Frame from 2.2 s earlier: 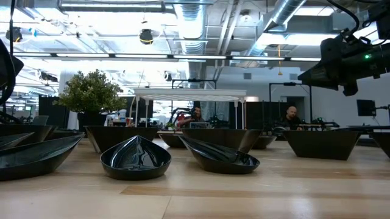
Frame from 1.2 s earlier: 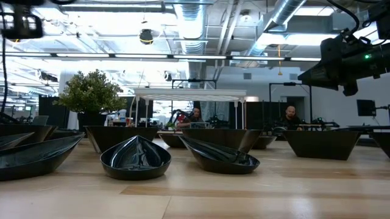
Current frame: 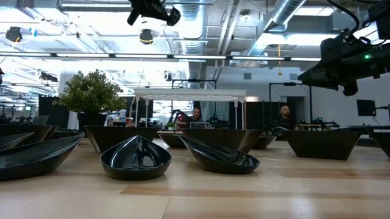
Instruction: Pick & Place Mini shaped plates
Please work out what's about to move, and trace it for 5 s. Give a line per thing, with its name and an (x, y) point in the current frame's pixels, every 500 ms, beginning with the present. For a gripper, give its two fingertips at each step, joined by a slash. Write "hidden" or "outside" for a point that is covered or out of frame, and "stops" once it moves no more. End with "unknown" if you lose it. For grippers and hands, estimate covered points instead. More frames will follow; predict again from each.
black teardrop mini plate: (174, 17) (168, 43) (161, 67) (154, 81) (153, 84) (153, 84) (154, 83) (153, 87) stops
left gripper: (169, 20)/(172, 18) (162, 45)/(165, 43) (156, 68)/(158, 67) (148, 82)/(151, 80) (146, 85)/(150, 83) (147, 85)/(150, 83) (148, 85)/(151, 83) (148, 88)/(151, 87) (148, 89)/(152, 88) (149, 89)/(153, 88) (148, 85)/(153, 82)

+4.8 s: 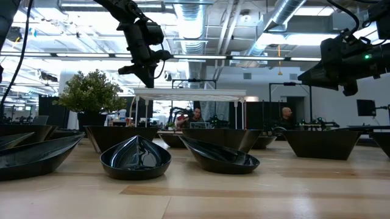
left gripper: (149, 89)/(154, 88) (142, 56)/(146, 52) (108, 23)/(114, 18) (71, 34)/(79, 29) outside outside outside outside outside outside (0, 144)/(3, 140)

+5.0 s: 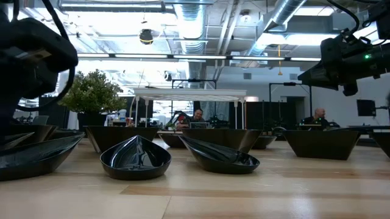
black teardrop mini plate: (3, 145) (3, 145) (1, 144) hidden hidden hidden (155, 37) (156, 34) (158, 59) (157, 75) (155, 82)
left gripper: (0, 144)/(3, 140) (0, 149)/(2, 145) outside outside outside outside (151, 43)/(154, 40) (153, 39)/(156, 36) (155, 62)/(157, 60) (154, 78)/(156, 75) (153, 84)/(155, 81)

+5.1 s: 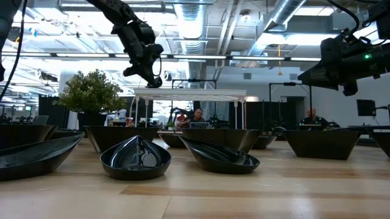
left gripper: (152, 85)/(155, 82) (152, 85)/(155, 82) (152, 85)/(155, 82) (153, 84)/(155, 82) (153, 84)/(155, 82) (153, 85)/(155, 82) (152, 85)/(155, 82) (149, 78)/(153, 75) (138, 57)/(142, 53) (119, 35)/(126, 32) (86, 34)/(98, 31)

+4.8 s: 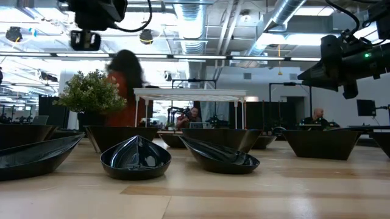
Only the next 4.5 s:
black teardrop mini plate: (30, 159) (30, 159) (30, 159) (30, 159) (30, 159) (30, 159) (30, 159) (30, 159) (34, 155) (29, 83)
left gripper: (105, 27)/(115, 25) (58, 44)/(73, 40) (40, 76)/(54, 73) (33, 103)/(45, 101) (41, 119)/(53, 117) (45, 128)/(60, 126) (41, 149)/(58, 142) (38, 161)/(54, 153) (37, 162)/(44, 155) (37, 89)/(44, 84)

